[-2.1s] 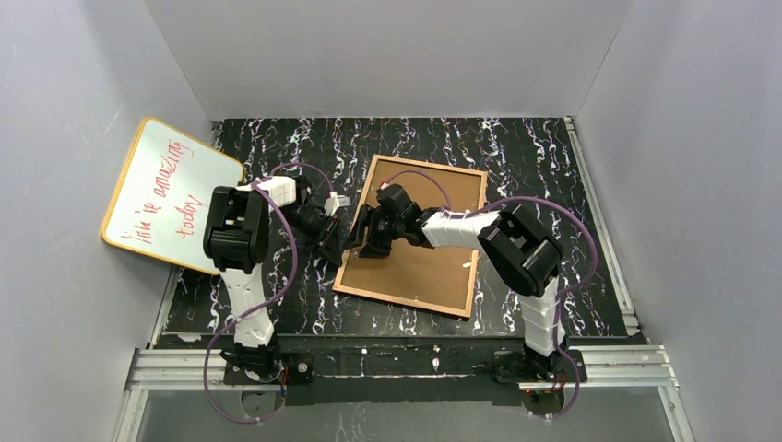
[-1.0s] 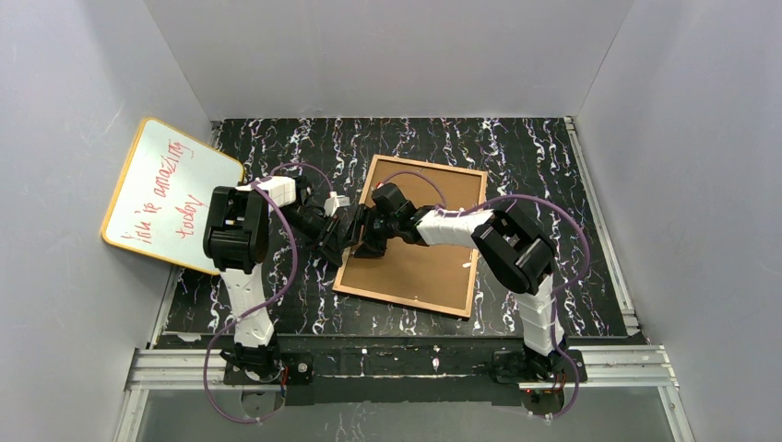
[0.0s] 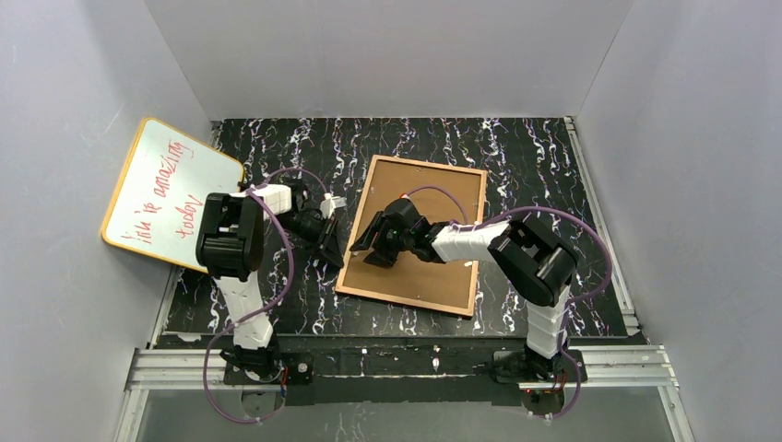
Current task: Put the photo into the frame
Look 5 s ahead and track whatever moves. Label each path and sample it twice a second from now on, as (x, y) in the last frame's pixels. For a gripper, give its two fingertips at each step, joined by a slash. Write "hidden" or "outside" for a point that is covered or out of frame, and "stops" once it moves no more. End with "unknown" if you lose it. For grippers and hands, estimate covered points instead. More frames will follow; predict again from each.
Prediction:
robot's left gripper: (345, 267)/(345, 267) (352, 270)/(353, 269) (353, 270)/(354, 270) (354, 270)/(355, 270) (354, 270)/(355, 269) (353, 226)/(359, 226) (360, 222)/(362, 222) stops
robot's right gripper: (352, 248)/(366, 259) (349, 250)/(362, 261) (352, 248)/(365, 259) (353, 248)/(365, 257) (355, 246)/(366, 256) (384, 192)/(396, 203) (379, 186)/(390, 196) (377, 177)/(387, 185) (369, 182)/(379, 190) stops

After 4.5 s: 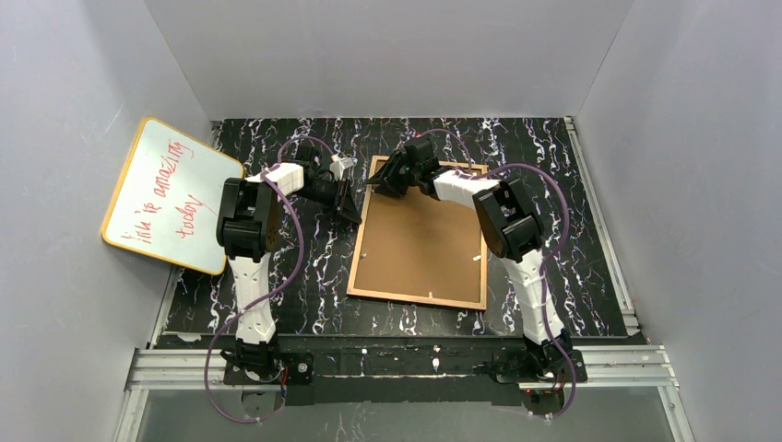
robot's left gripper: (362, 223)/(363, 223) (362, 223)/(363, 223) (362, 224)/(363, 224) (362, 224)/(363, 224) (362, 224)/(363, 224) (360, 224)/(362, 224) (343, 233)/(348, 234) (348, 257)/(353, 260) (366, 276)/(370, 280) (385, 285)/(388, 293) (307, 187)/(314, 190)
robot's right gripper: (368, 181)/(376, 189) (367, 181)/(375, 189) (375, 173)/(384, 180) (369, 175)/(377, 182) (364, 181)/(372, 188) (359, 176)/(371, 185) (457, 139)/(472, 160) (479, 178)/(494, 201) (439, 156)/(456, 175) (416, 144)/(437, 161) (473, 202)/(495, 223)

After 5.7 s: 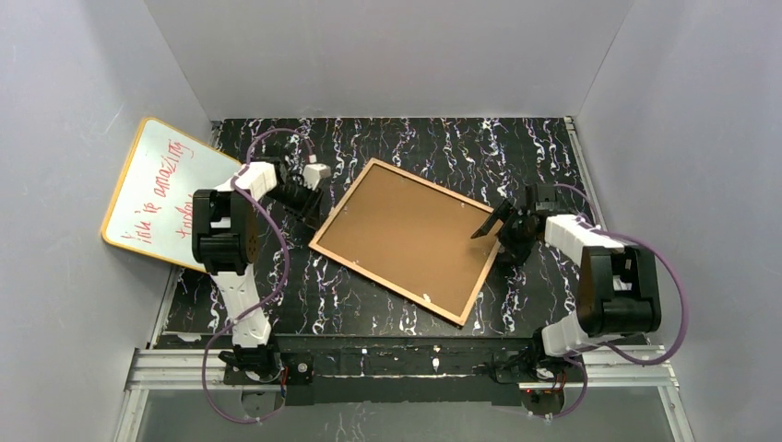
picture frame: (411, 238) (421, 238) (426, 238) stops
robot's left gripper: (318, 228)/(323, 230) (338, 266)/(342, 268) (341, 259)/(344, 259) (345, 263)/(347, 263) (346, 264)/(347, 263) (346, 264)/(347, 263) (346, 264)/(347, 263) (344, 257)/(346, 257) (342, 258)/(344, 258) (343, 264)/(346, 264) (343, 265)/(346, 264)
robot's right gripper: (474, 236)/(496, 259) (499, 197)/(520, 220) (414, 195)/(433, 208) (361, 214)/(379, 223) (350, 225)/(364, 231) (345, 229)/(359, 235) (343, 231)/(356, 237) (350, 224)/(368, 228) (360, 239)/(377, 245) (344, 241)/(358, 249) (339, 233)/(352, 241)

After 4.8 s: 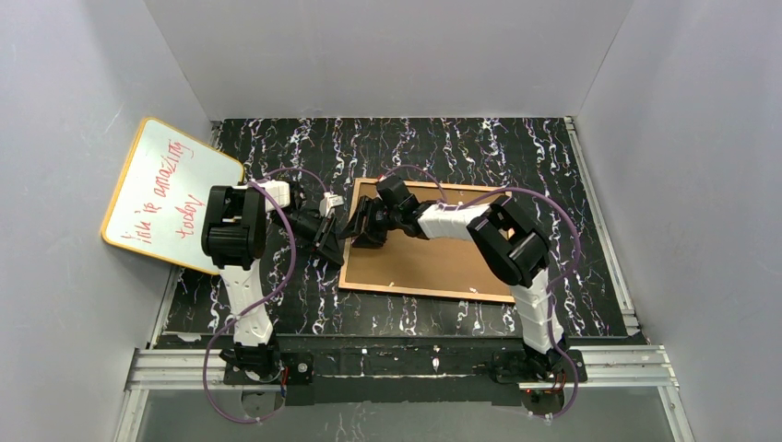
picture frame: (430, 238) (429, 237) (429, 238) (429, 238) (429, 238) (431, 239) (416, 233) (407, 230) (406, 230) (404, 228) (400, 222)
robot's left gripper: (343, 265)/(346, 264) (343, 265)/(345, 265) (331, 252)/(337, 251) (322, 247)/(329, 249) (317, 245)/(327, 249) (311, 247)/(323, 259) (304, 227)/(311, 263) (317, 213)/(314, 242) (322, 220)/(320, 225) (331, 219)/(329, 223) (333, 207)/(332, 213)
robot's right gripper: (341, 236)/(355, 244) (339, 232)/(352, 241) (373, 251)/(389, 245) (391, 288)/(403, 273) (397, 295)/(404, 283) (394, 288)/(396, 283) (360, 246)/(363, 242) (344, 240)/(347, 236) (341, 237)/(345, 234) (343, 235)/(347, 232) (356, 233)/(370, 215)

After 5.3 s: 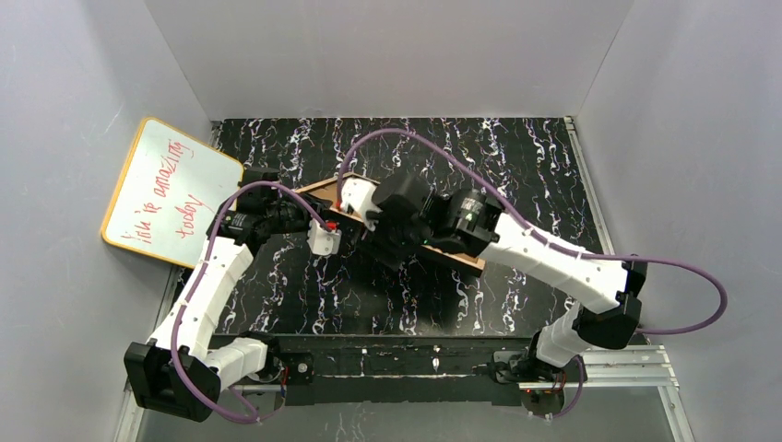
picture frame: (398, 219) (398, 216) (397, 215) (396, 213) (394, 209) (389, 203) (404, 193) (430, 203) (411, 223) (402, 235) (402, 236)
robot's left gripper: (332, 206)/(331, 212) (332, 206)/(331, 212) (331, 207)/(330, 213) (329, 208)/(329, 214) (329, 208)/(329, 214) (324, 164)/(336, 203) (289, 104)/(321, 127) (294, 182)/(320, 196) (298, 212)/(322, 224) (300, 215)/(325, 225) (296, 208)/(323, 215)
robot's right gripper: (376, 256)/(389, 230) (397, 251)/(407, 226) (404, 255)/(413, 225) (409, 238)/(419, 208) (403, 235)/(408, 217) (388, 210)/(392, 200) (398, 161)/(406, 156) (459, 184)/(464, 187) (454, 222)/(458, 227) (446, 237)/(453, 244) (445, 219)/(466, 235)

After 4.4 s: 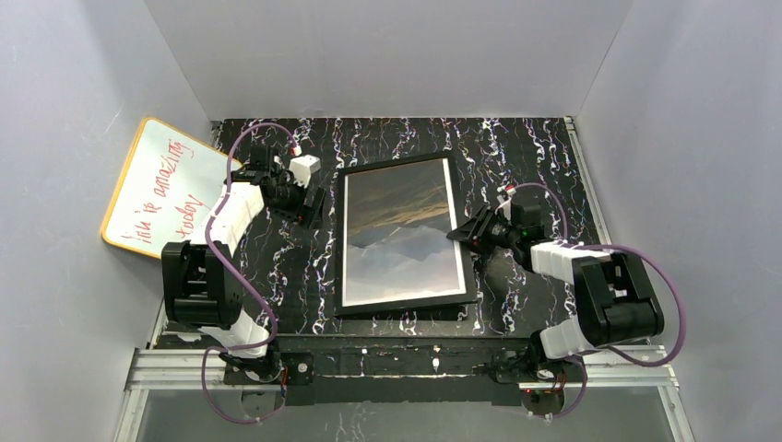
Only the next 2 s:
robot's left gripper: (300, 217)/(325, 227) (298, 210)/(324, 219) (285, 222)/(314, 223) (283, 217)/(313, 218) (283, 225)/(313, 227)
robot's right gripper: (448, 234)/(454, 240) (442, 223)/(461, 240) (505, 198)/(533, 215) (526, 216)/(557, 229) (509, 221)/(541, 227)

